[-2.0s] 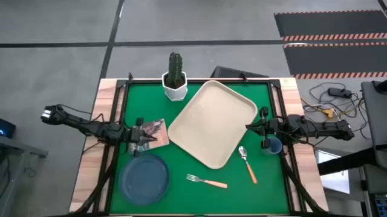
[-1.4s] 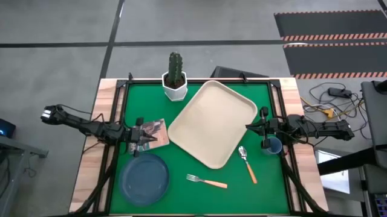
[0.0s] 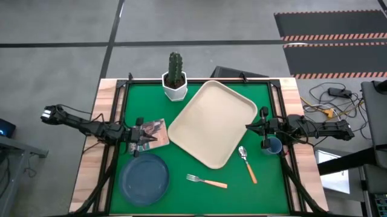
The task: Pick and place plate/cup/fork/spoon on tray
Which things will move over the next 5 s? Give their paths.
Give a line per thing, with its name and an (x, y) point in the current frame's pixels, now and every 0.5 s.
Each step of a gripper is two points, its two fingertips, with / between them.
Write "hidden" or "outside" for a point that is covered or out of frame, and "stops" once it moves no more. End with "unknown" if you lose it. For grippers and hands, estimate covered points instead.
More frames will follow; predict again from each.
robot's left gripper: (157, 140)/(157, 140) (157, 140)/(157, 140) (157, 140)/(157, 140) (155, 134)/(155, 134) (144, 125)/(144, 125) (138, 120)/(138, 120) (127, 113)/(127, 113) (132, 116)/(132, 116) stops
robot's right gripper: (244, 128)/(244, 128) (244, 128)/(244, 128) (244, 128)/(244, 128) (244, 128)/(244, 128) (248, 123)/(248, 123) (241, 123)/(241, 123) (245, 129)/(245, 129) (272, 144)/(272, 144) (266, 148)/(267, 148) (265, 149)/(268, 147) (264, 149)/(264, 149)

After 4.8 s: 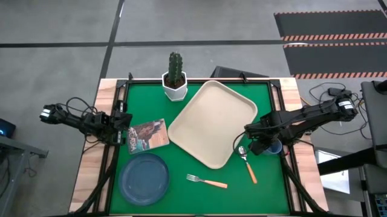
blue cup: (272, 146) (270, 144) hidden hidden hidden hidden hidden hidden hidden (209, 93) (209, 93)
robot's right gripper: (263, 149)/(265, 148) (266, 147)/(266, 147) (246, 134)/(246, 134) (222, 117)/(222, 116) (214, 98)/(214, 98) (213, 97)/(213, 97) (211, 98)/(211, 97) (211, 97)/(211, 92) (197, 114)/(197, 110) (178, 151)/(178, 146) (169, 157)/(169, 153)

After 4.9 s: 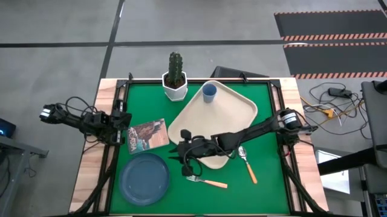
blue plate: (144, 179) (144, 179) (144, 179) (146, 180) (148, 182) (159, 182) (170, 182) (182, 167) (197, 139) (205, 129) (206, 128)
robot's right gripper: (169, 156)/(169, 152) (164, 161)/(164, 158) (160, 165)/(160, 158) (162, 162)/(163, 154) (162, 163)/(163, 160) (160, 163)/(160, 163) (164, 163)/(164, 163) (187, 139)/(187, 139) (212, 115)/(212, 115) (220, 112)/(220, 112) (220, 113)/(222, 112)

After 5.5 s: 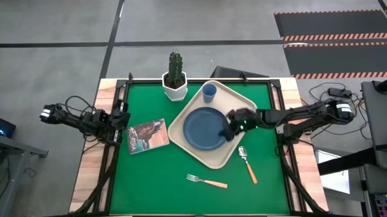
spoon with wooden handle: (247, 164) (247, 164) (247, 164) (247, 164) (248, 164) (249, 165) (251, 155) (250, 130) (244, 118) (243, 115) (243, 115)
robot's right gripper: (217, 136)/(219, 134) (238, 157)/(240, 156) (242, 161)/(246, 158) (241, 162)/(246, 158) (243, 163)/(247, 159) (245, 164)/(247, 163) (254, 155)/(254, 155) (246, 127)/(247, 126) (236, 104)/(236, 104) (240, 112)/(240, 112) (242, 119)/(245, 115)

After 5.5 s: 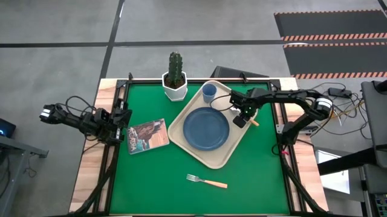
spoon with wooden handle: (243, 115) (234, 122) (218, 143) (203, 157) (195, 161) (191, 159) (191, 158) stops
robot's left gripper: (132, 112)/(132, 112) (135, 113)/(135, 113) (161, 133)/(161, 133) (182, 142)/(181, 148) (186, 151)/(183, 161) (191, 152)/(188, 162) (191, 157)/(191, 158) (194, 149)/(194, 149) (196, 143)/(196, 143) (189, 141)/(189, 141) (188, 162)/(188, 162)
robot's right gripper: (244, 117)/(245, 116) (226, 123)/(227, 122) (211, 148)/(210, 147) (201, 161)/(200, 160) (192, 166)/(191, 165) (188, 163)/(188, 162) (188, 164)/(187, 162) (188, 159)/(185, 154) (189, 142)/(189, 141) (203, 146)/(203, 146) (211, 147)/(211, 147)

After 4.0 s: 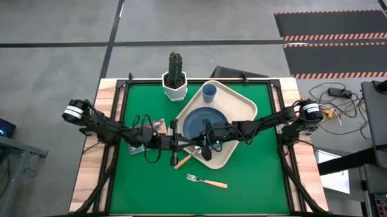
spoon with wooden handle: (188, 157) (189, 157) (190, 156) (190, 156) (190, 156) (191, 157) (196, 157) (197, 157) (196, 155) (196, 151) (196, 150)
robot's left gripper: (196, 143)/(196, 143) (189, 141)/(189, 141) (188, 162)/(188, 162) (187, 161)/(187, 163) (187, 159)/(188, 166) (187, 161)/(187, 163) (191, 155)/(192, 157) (197, 157)/(197, 159) (196, 154)/(196, 157) (197, 149)/(198, 151) (198, 148)/(198, 150)
robot's right gripper: (189, 142)/(189, 141) (203, 146)/(203, 146) (211, 147)/(211, 147) (219, 145)/(219, 145) (219, 145)/(219, 145) (219, 146)/(219, 145) (217, 151)/(217, 150) (212, 151)/(212, 151) (201, 155)/(201, 152) (196, 156)/(197, 149) (193, 148)/(194, 145)

